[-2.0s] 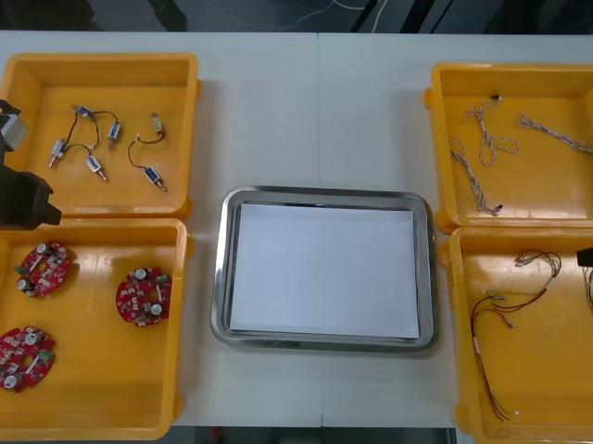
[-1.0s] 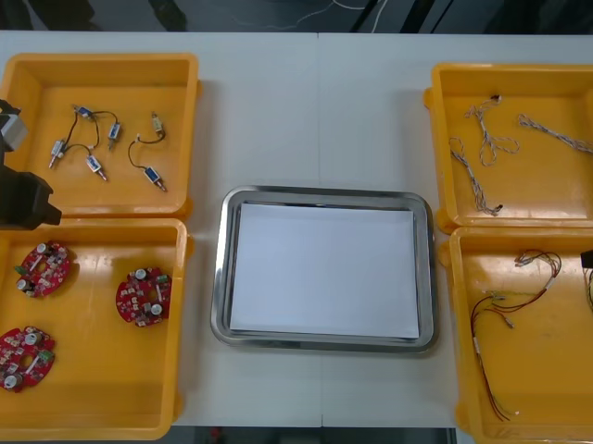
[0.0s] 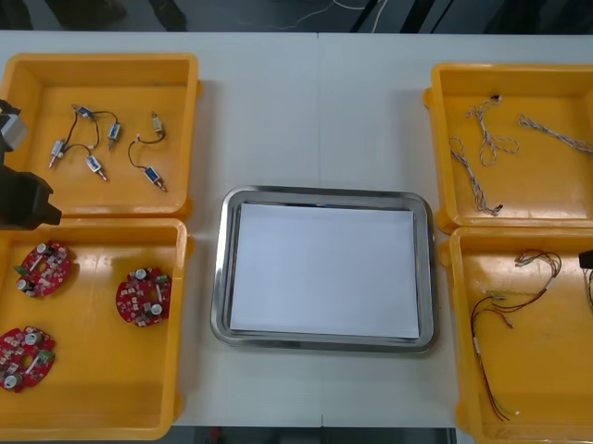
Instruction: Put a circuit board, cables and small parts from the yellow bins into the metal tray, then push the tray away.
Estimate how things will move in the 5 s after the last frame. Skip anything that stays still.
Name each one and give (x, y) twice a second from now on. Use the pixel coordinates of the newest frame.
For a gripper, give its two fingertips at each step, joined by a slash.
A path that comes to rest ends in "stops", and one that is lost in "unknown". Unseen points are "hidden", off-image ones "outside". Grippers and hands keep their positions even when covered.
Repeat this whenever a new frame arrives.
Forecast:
robot's left gripper: (57, 220)/(22, 220) (57, 220)/(22, 220) (57, 220)/(22, 220) (57, 220)/(22, 220) (57, 220)/(22, 220) (66, 234)/(32, 233) (62, 234)/(28, 234) (40, 231)/(4, 244) (22, 252)/outside (17, 274)/outside (13, 306)/outside
robot's right gripper: (580, 262)/outside (579, 262)/outside (578, 262)/outside (578, 262)/outside (580, 262)/outside outside outside outside outside (591, 332)/outside (584, 335)/outside

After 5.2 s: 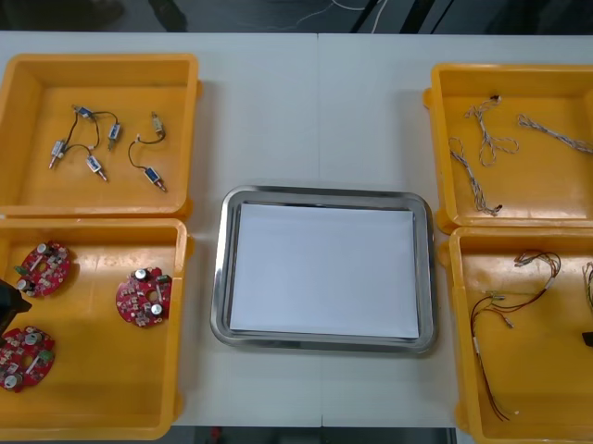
round red circuit board: (23, 359) (23, 359) (23, 359) (23, 359) (23, 359) (23, 359) (25, 356) (24, 353) (14, 351) (3, 325) (16, 277)
multicoloured wire harness: (590, 290) (590, 290) (590, 290) (590, 290) (589, 290) (589, 284) hidden hidden (583, 222) (551, 250) (517, 253)
robot's left gripper: (23, 308)/(2, 339) (42, 324)/(19, 353) (48, 335)/(23, 363) (54, 332)/(32, 360) (60, 336)/(37, 362) (58, 336)/(35, 362) (48, 347)/(45, 351) (48, 348)/(45, 352) (28, 347)/(24, 351) (13, 330)/(7, 334) (45, 274)/(40, 277)
robot's right gripper: (583, 337)/outside (583, 333)/outside (583, 332)/outside (582, 332)/outside outside outside outside outside outside (558, 268)/(559, 267) (514, 262)/(515, 261)

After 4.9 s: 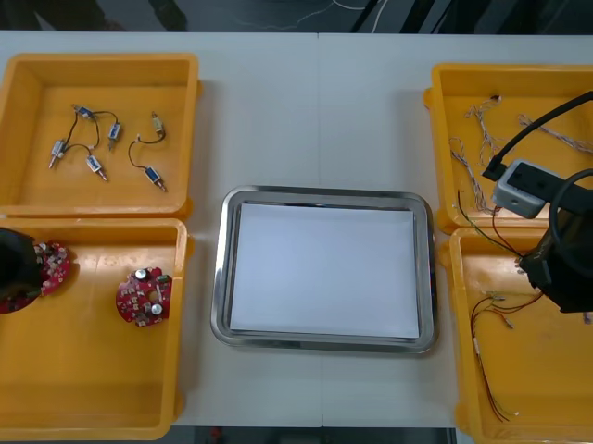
round red circuit board: (9, 281) (42, 259) (76, 238) (97, 225) (122, 226) (154, 223) hidden hidden hidden hidden hidden
multicoloured wire harness: (519, 253) (510, 252) (500, 251) (495, 250) stops
robot's left gripper: (36, 283)/(30, 286) (84, 248)/(78, 249) (113, 241)/(108, 242) (114, 241)/(109, 242) (133, 247)/(127, 248) (189, 247)/(184, 247) (240, 256)/(234, 257) (272, 272)/(267, 272) (279, 302)/(274, 302) (283, 299)/(279, 299) (296, 298)/(278, 300)
robot's right gripper: (523, 265)/(523, 264) (501, 256)/(502, 255) stops

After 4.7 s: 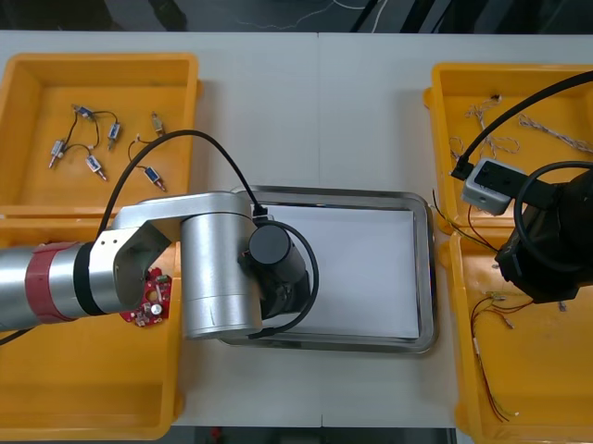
multicoloured wire harness: (495, 250) (495, 250) (490, 251) (451, 262) (413, 273) (378, 282) (367, 287) (365, 295) stops
robot's left gripper: (284, 299)/(279, 300) (302, 297)/(272, 301) (304, 294)/(274, 299) (290, 264)/(258, 273) (207, 205)/(174, 218) (125, 155)/(93, 171) (94, 135)/(62, 149) (105, 127)/(76, 143) (130, 134)/(105, 153) (148, 151)/(125, 169) (156, 166)/(132, 183)
robot's right gripper: (500, 259)/(501, 258) (500, 259)/(501, 258) (500, 260)/(500, 259) (465, 272)/(466, 271) (394, 285)/(394, 284) (376, 291)/(376, 290) (368, 292)/(368, 291) (373, 314)/(373, 313) (367, 329)/(365, 300) (365, 317)/(364, 285) (357, 282)/(363, 248)

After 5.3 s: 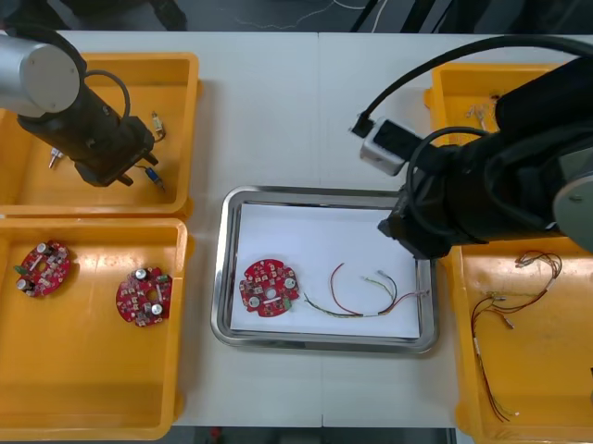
small blue solenoid with black lead: (150, 172) (150, 172) (150, 172) (150, 172) (153, 171) (149, 165) (137, 156) (131, 146) (165, 146) (211, 164) (245, 189)
robot's left gripper: (156, 165)/(134, 183) (166, 169)/(145, 187) (165, 172)/(144, 189) (171, 168)/(150, 185) (166, 176)/(159, 181) (166, 176)/(160, 181) (156, 163)/(149, 169) (138, 152)/(130, 158) (171, 143)/(160, 147) (230, 161)/(219, 164) (275, 192)/(264, 193)
robot's right gripper: (382, 230)/(400, 199) (474, 192)/(504, 171) (543, 165)/(579, 153) (564, 170)/outside (541, 178)/(576, 171) (511, 194)/(541, 189) (502, 195)/(532, 191) (494, 185)/(524, 186) (490, 192)/(519, 195) (480, 205)/(508, 208) (491, 206)/(495, 207)

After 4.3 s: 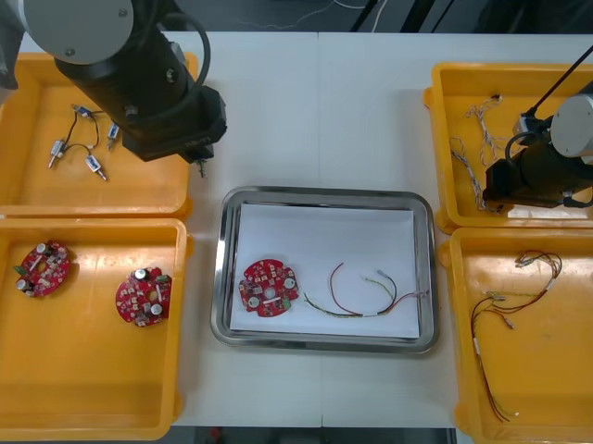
small blue solenoid with black lead: (197, 154) (231, 179) (265, 204) (276, 218) (273, 227) stops
grey twisted cable: (473, 180) (476, 181) (479, 182) (480, 182) (482, 182) (486, 180) (495, 174) (506, 170) (526, 174) (543, 179) (545, 181)
robot's left gripper: (207, 156)/(196, 159) (257, 181)/(246, 182) (288, 210)/(277, 210) (287, 222)/(277, 222) (283, 234)/(273, 234) (288, 234)/(273, 234) (297, 233)/(268, 233) (283, 215)/(252, 218) (224, 172)/(192, 182) (150, 153)/(118, 168) (114, 138)/(86, 158)
robot's right gripper: (486, 198)/(513, 202) (481, 205)/(505, 208) (492, 207)/(493, 207) (500, 207)/(501, 207) (506, 200)/(506, 200) (513, 183)/(514, 183) (518, 174)/(519, 174) (546, 157)/(546, 157) (570, 161)/(571, 161) (590, 163)/(591, 163) (577, 166)/outside

